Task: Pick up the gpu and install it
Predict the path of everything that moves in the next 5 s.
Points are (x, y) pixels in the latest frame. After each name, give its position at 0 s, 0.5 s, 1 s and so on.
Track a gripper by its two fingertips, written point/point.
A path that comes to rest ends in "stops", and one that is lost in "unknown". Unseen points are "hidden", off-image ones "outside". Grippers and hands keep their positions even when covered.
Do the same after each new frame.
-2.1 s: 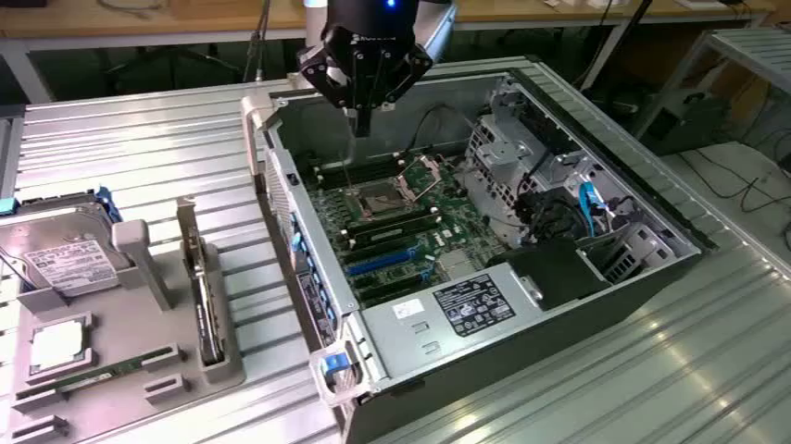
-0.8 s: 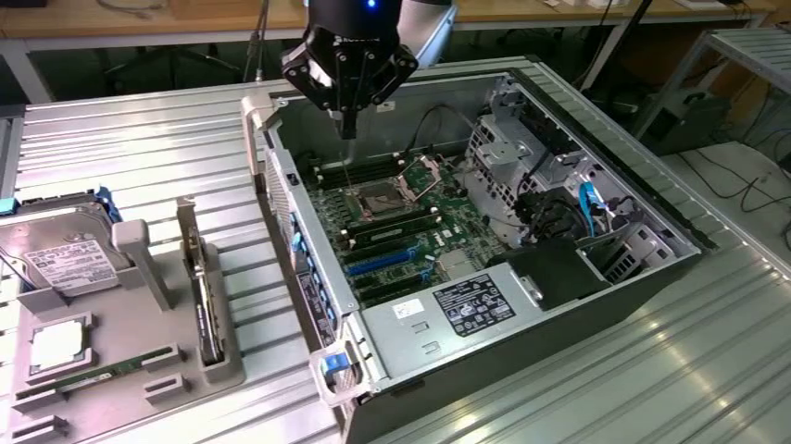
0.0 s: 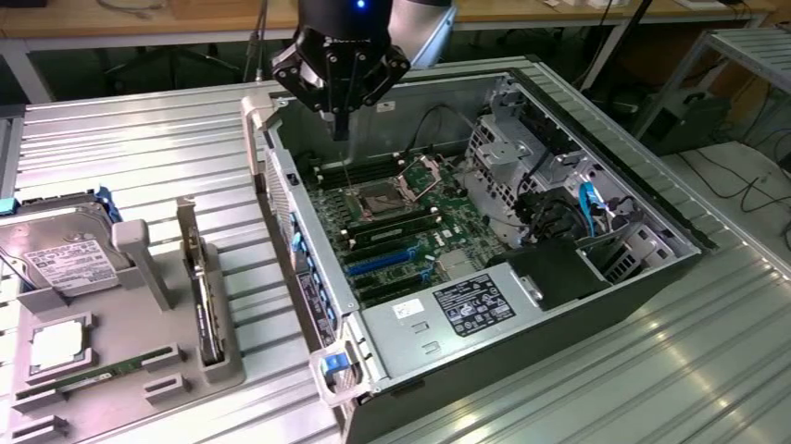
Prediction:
gripper: (341, 134)/(340, 134) (335, 136)/(334, 136) (330, 137)/(330, 137) (326, 138)/(326, 138) (323, 138)/(322, 138) (318, 139)/(318, 139) (314, 141)/(313, 141) (308, 143)/(307, 144) (305, 145)/(304, 145) (299, 147)/(298, 147) (290, 151)/(290, 151)

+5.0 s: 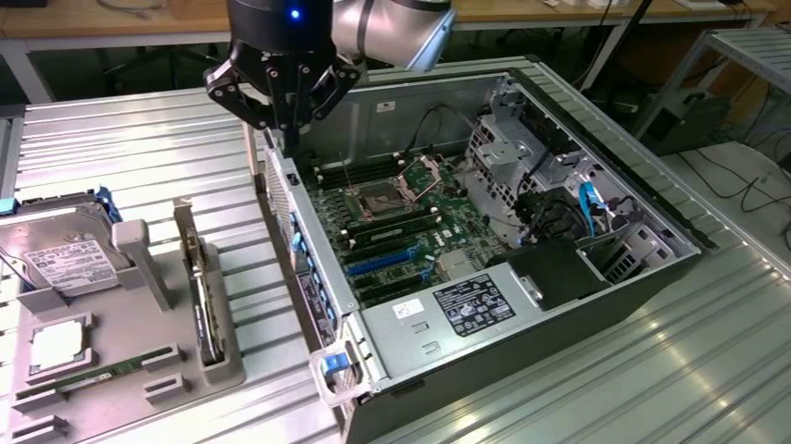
gripper: (290, 151)/(290, 151) (281, 155)/(280, 155) (270, 159)/(270, 159) (257, 164)/(256, 165) (238, 171)/(237, 171) (220, 176)/(219, 176) (201, 182)/(201, 182) (183, 188)/(182, 188) (168, 193)/(167, 193) (154, 197)/(153, 198) (150, 198)/(149, 199)

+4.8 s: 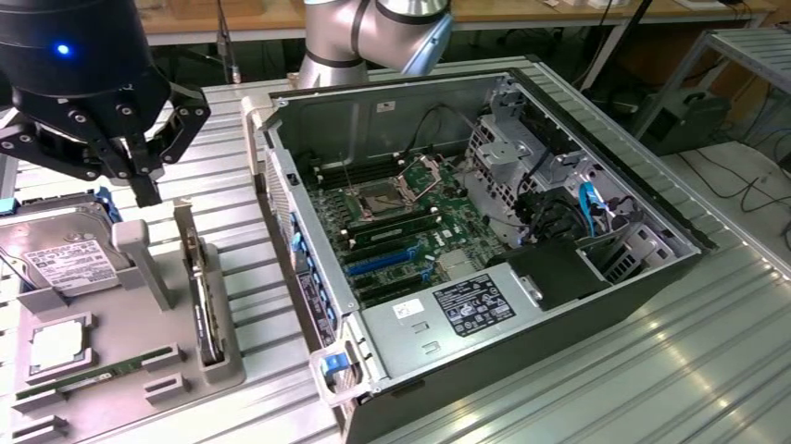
gripper: (150, 198)/(149, 199) (150, 198)/(149, 199) (150, 198)/(149, 199) (151, 198)/(149, 199) (166, 194)/(132, 203) (174, 192)/(123, 205) (176, 204)/(125, 217) (184, 218)/(122, 235) (186, 226)/(115, 245) (198, 260)/(133, 279) (201, 270)/(138, 290)

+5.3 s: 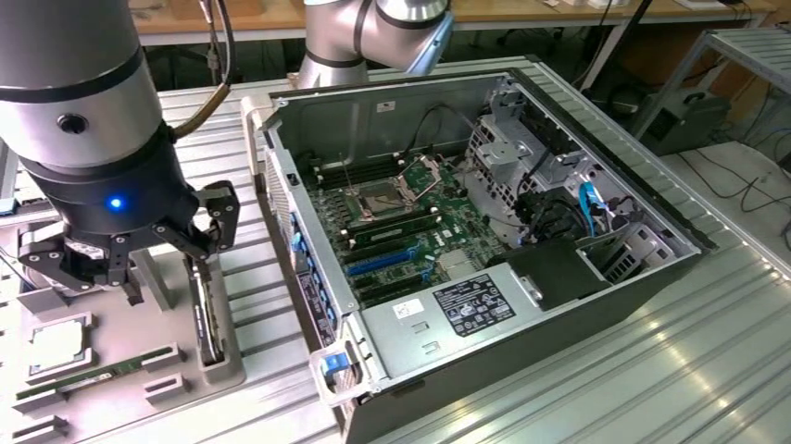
gripper: (202, 275)/(140, 295) (204, 281)/(143, 301) (209, 285)/(149, 304) (218, 286)/(159, 304) (220, 291)/(162, 308) (220, 288)/(164, 304) (219, 282)/(165, 298) (220, 283)/(167, 298) (222, 290)/(169, 304) (224, 297)/(173, 311) (228, 300)/(178, 313)

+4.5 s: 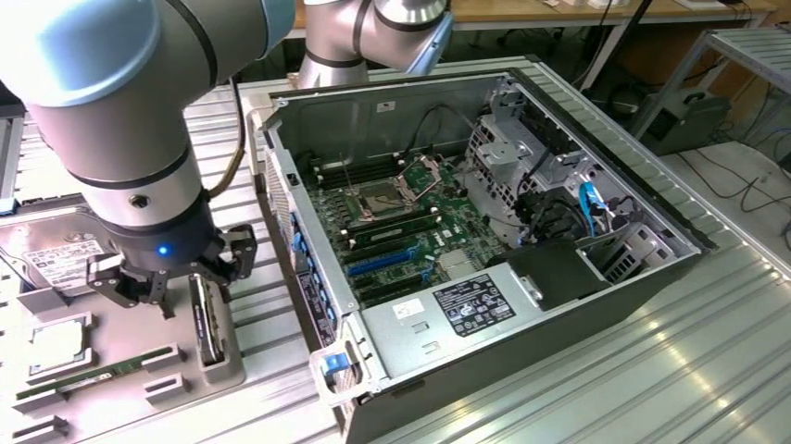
gripper: (224, 297)/(173, 311) (228, 300)/(178, 313) (230, 305)/(180, 317) (230, 305)/(180, 317) (230, 305)/(180, 317) (224, 308)/(188, 317) (218, 310)/(194, 316) stops

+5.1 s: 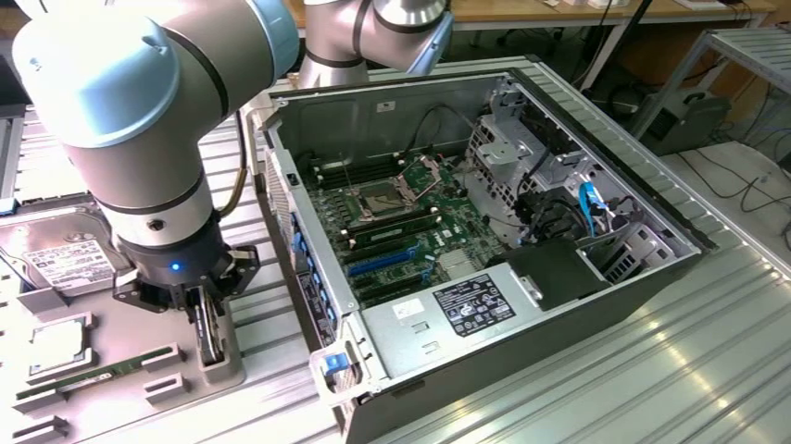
graphics card with metal bracket: (201, 289) (201, 289) (200, 289) (200, 289) (200, 289) (200, 289) (199, 286) (196, 280) (191, 272) (186, 263) (182, 253)
gripper: (220, 311)/(196, 316) (220, 311)/(196, 316) (217, 311)/(199, 316) (217, 311)/(199, 316) (217, 311)/(199, 316) (217, 311)/(199, 316) (217, 311)/(199, 316) (214, 303)/(195, 308) (210, 294)/(191, 298) (207, 287)/(188, 291) (204, 278)/(184, 282)

